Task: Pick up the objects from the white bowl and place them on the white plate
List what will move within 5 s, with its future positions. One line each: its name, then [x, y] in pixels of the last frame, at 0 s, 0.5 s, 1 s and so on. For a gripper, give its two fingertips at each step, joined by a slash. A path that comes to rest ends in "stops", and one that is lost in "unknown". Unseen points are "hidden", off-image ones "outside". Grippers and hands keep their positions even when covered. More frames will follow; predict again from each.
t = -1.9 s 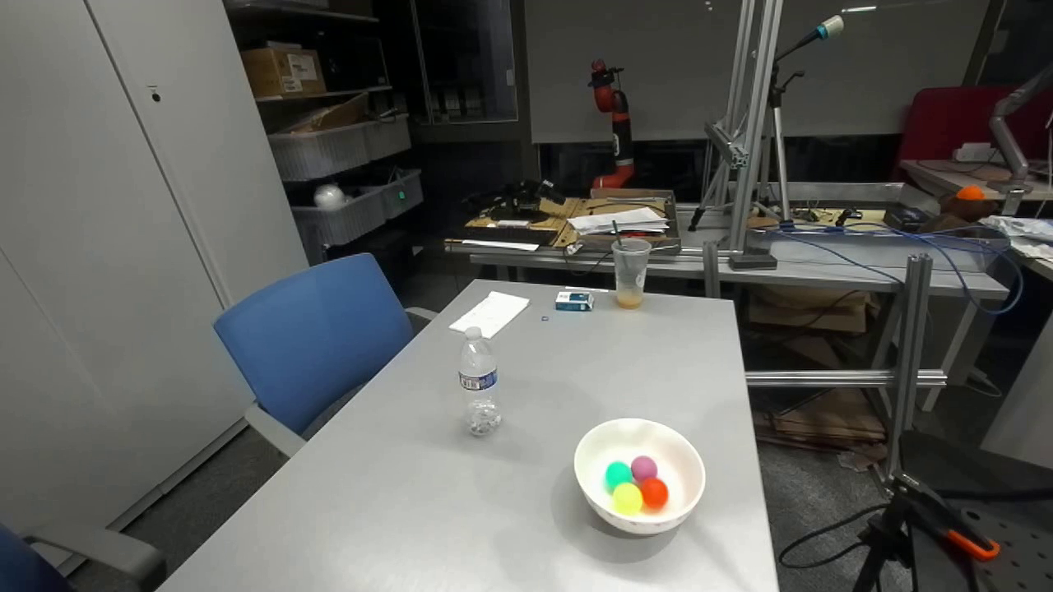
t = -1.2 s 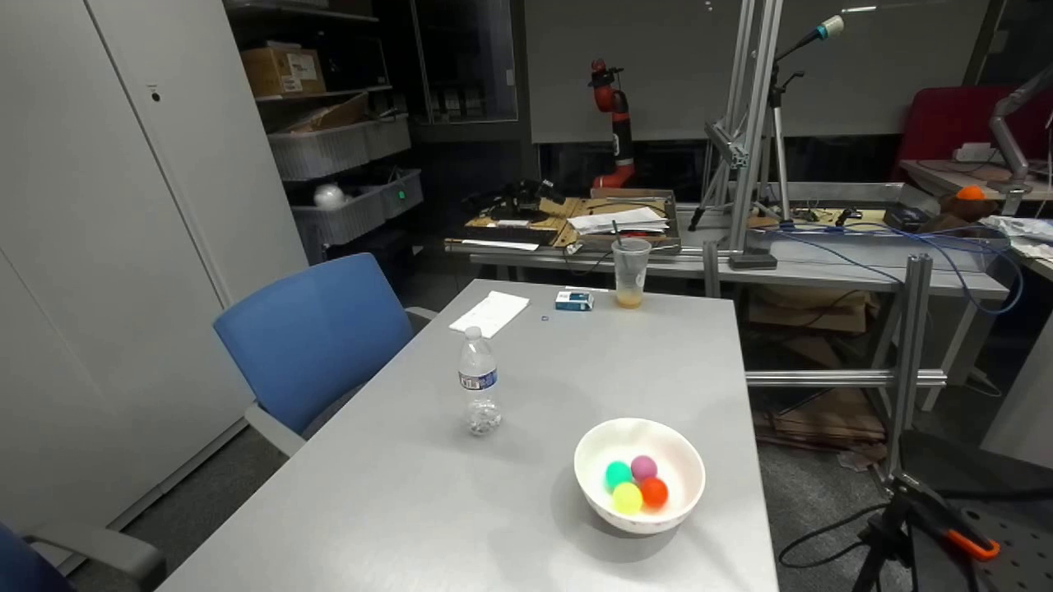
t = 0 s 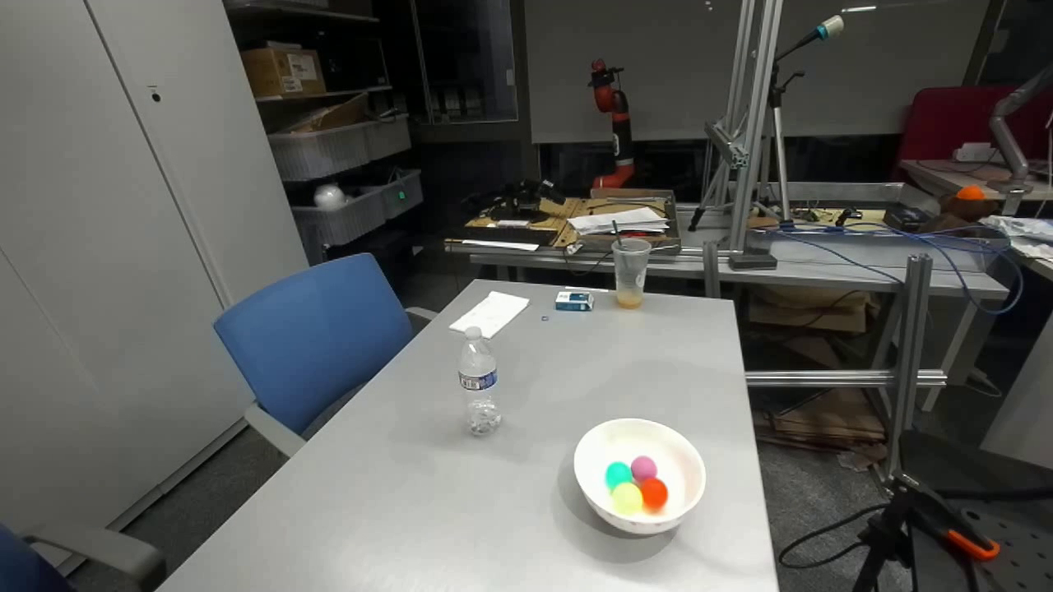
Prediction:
gripper: outside [772, 201]/[701, 236] [821, 265]/[747, 310] [793, 282]/[720, 325] [753, 341]/[693, 383] [756, 356]/[698, 399] [751, 397]/[698, 439] [708, 410]/[664, 451] [702, 410]/[658, 450] [676, 424]/[634, 460] [648, 436]/[609, 473]

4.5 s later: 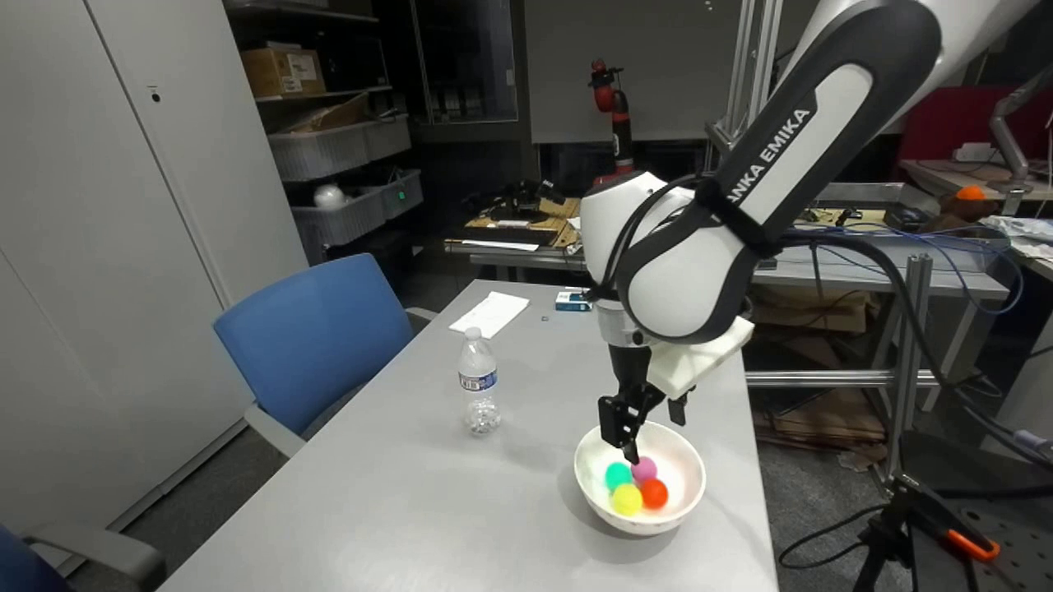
gripper: [677, 423]/[635, 458] [649, 436]/[610, 473] [647, 438]/[609, 474] [647, 442]/[610, 477] [640, 445]/[603, 481] [632, 447]/[596, 482] [631, 451]/[595, 487] [634, 450]/[599, 485] [649, 464]/[617, 497] [647, 485]/[635, 497] [653, 479]/[636, 497]

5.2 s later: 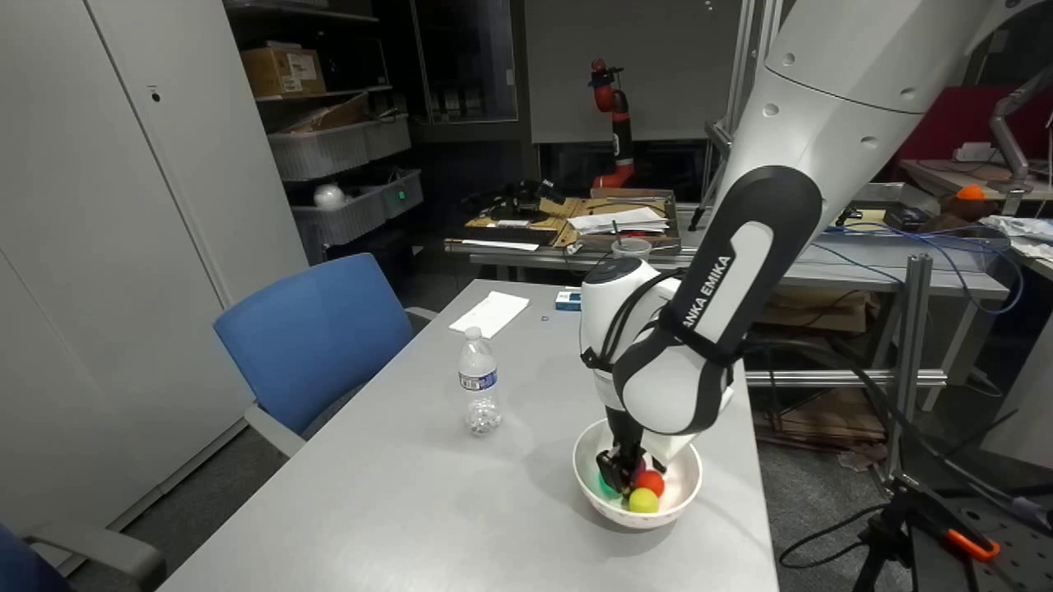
purple ball: [633, 470] [637, 460] [639, 459] [641, 459] [638, 462] [635, 463] [634, 458] [632, 454] [614, 446] [596, 437] [575, 513]
green ball: [609, 482] [613, 470] [616, 467] [616, 468] [609, 467] [604, 465] [606, 458] [608, 455] [613, 462] [618, 469] hidden
yellow ball: [643, 502] [633, 492] [632, 488] [638, 492] [637, 491] [637, 490] [635, 483] [636, 482] [639, 482] [643, 482] hidden
red ball: [650, 483] [652, 480] [655, 479] [656, 478] [655, 478] [655, 476] [655, 472] [654, 469] [648, 465] [643, 461] hidden
gripper: [659, 471]/[633, 498] [655, 445]/[619, 480] [650, 445]/[616, 479] [653, 457]/[626, 485] [651, 462]/[629, 485] [649, 460]/[628, 483] [645, 455]/[626, 475] [643, 457]/[627, 472] [640, 451]/[624, 466] [611, 431]/[594, 449] [573, 487]/[556, 513]

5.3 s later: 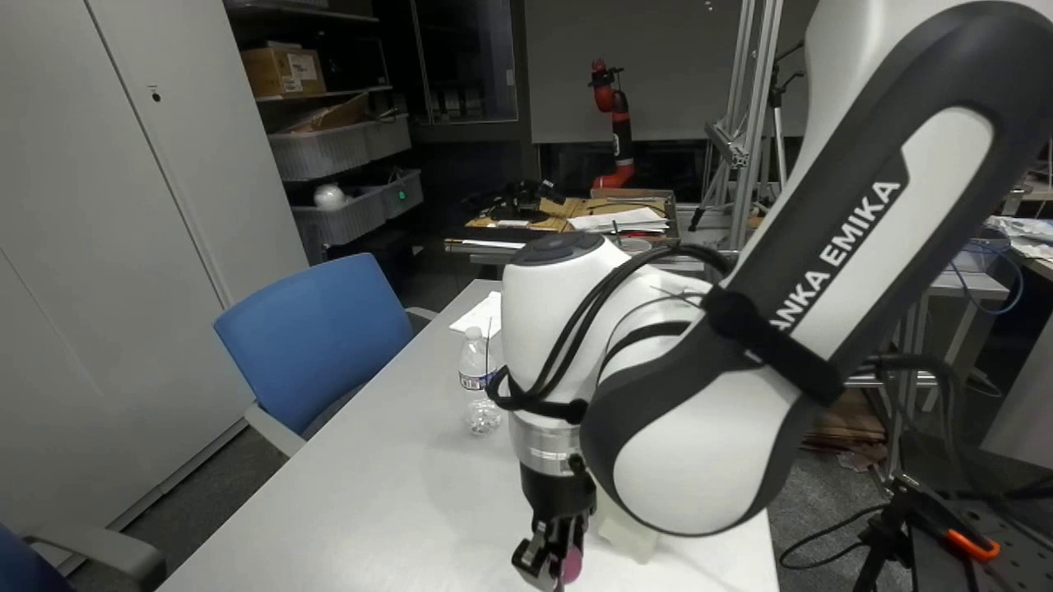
gripper: [572, 554]/[555, 586] outside outside [605, 577]/outside [618, 479]/[583, 532] [640, 430]/[608, 470] [659, 423]/[632, 461] [644, 423]/[621, 463] [636, 435]/[615, 476] [632, 442]/[613, 482] [625, 457]/[616, 478]

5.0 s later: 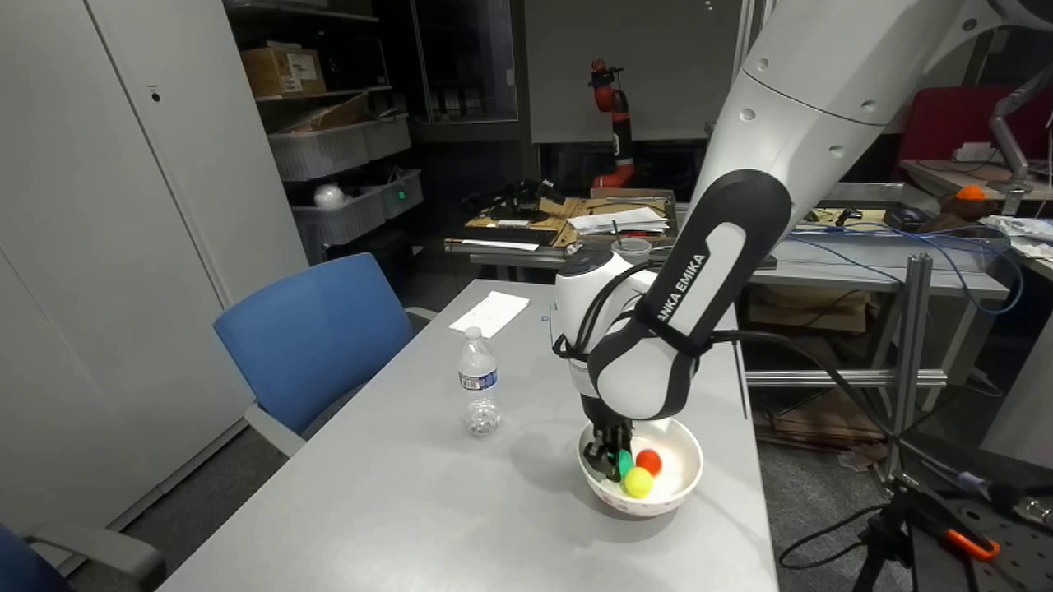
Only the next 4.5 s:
green ball: [620, 462] [616, 456] [600, 437] [584, 448] [584, 525] [584, 587] hidden hidden hidden hidden
gripper: [625, 457]/[616, 478] [624, 454]/[614, 474] [607, 428]/[595, 447] [587, 437]/[575, 458] [581, 517]/[568, 547] outside outside [603, 590]/outside [611, 489]/[580, 548] [657, 427]/[615, 462]

